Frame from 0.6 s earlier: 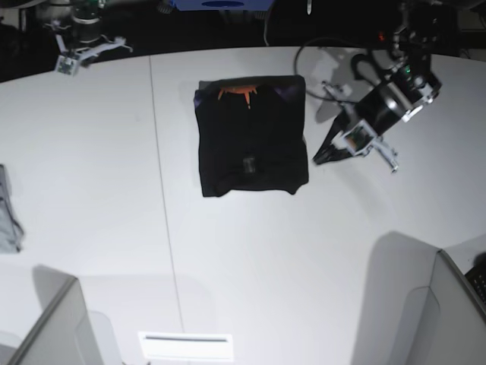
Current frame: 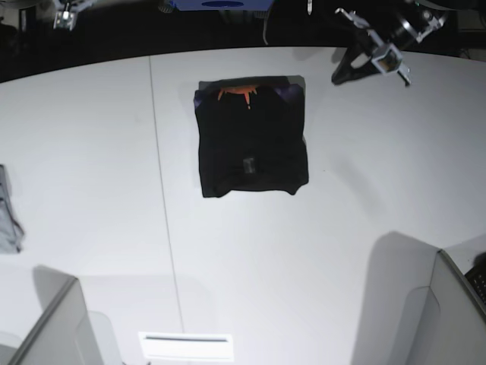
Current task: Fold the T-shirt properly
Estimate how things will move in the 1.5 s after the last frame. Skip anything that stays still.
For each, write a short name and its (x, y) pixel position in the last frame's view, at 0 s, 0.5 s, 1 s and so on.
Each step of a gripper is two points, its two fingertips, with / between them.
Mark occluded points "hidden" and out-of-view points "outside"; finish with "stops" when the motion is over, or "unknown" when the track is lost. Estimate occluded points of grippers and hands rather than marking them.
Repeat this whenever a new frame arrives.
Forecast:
robot's left gripper: (332, 83)/(332, 83) (336, 20)/(336, 20) (323, 1)/(323, 1) (330, 6)/(330, 6)
robot's right gripper: (78, 20)/(77, 19) outside outside outside

